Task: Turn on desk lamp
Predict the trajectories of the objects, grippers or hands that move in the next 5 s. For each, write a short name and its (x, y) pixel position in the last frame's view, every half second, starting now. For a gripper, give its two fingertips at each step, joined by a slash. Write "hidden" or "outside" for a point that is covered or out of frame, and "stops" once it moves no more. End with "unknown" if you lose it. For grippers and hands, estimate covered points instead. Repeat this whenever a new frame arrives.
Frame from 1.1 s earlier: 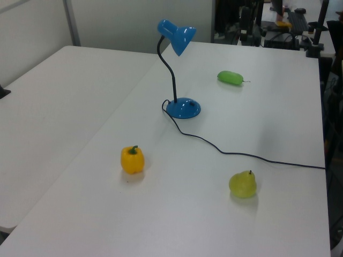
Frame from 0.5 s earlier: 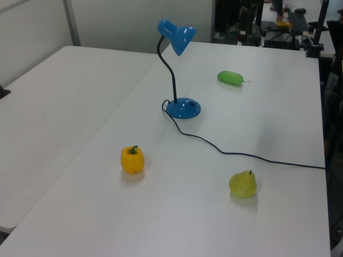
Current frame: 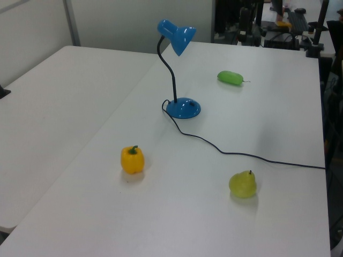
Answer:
gripper: (247, 33)/(242, 41) (243, 38)/(240, 42) (241, 42)/(241, 42) (242, 48)/(242, 49) (232, 69)/(232, 70) (219, 80)/(219, 81) (205, 88)/(205, 89) (197, 94)/(197, 95) (192, 98)/(192, 98) (193, 102)/(193, 102) (190, 101)/(190, 101)

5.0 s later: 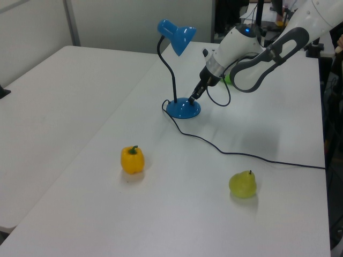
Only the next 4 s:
gripper: (190, 101)/(190, 101) (189, 102)/(189, 102) (189, 102)/(189, 102) (189, 96)/(189, 96) (212, 96)/(212, 96) (241, 68)/(237, 76) (245, 35)/(238, 43) (240, 27)/(231, 33) (237, 30)/(233, 39)

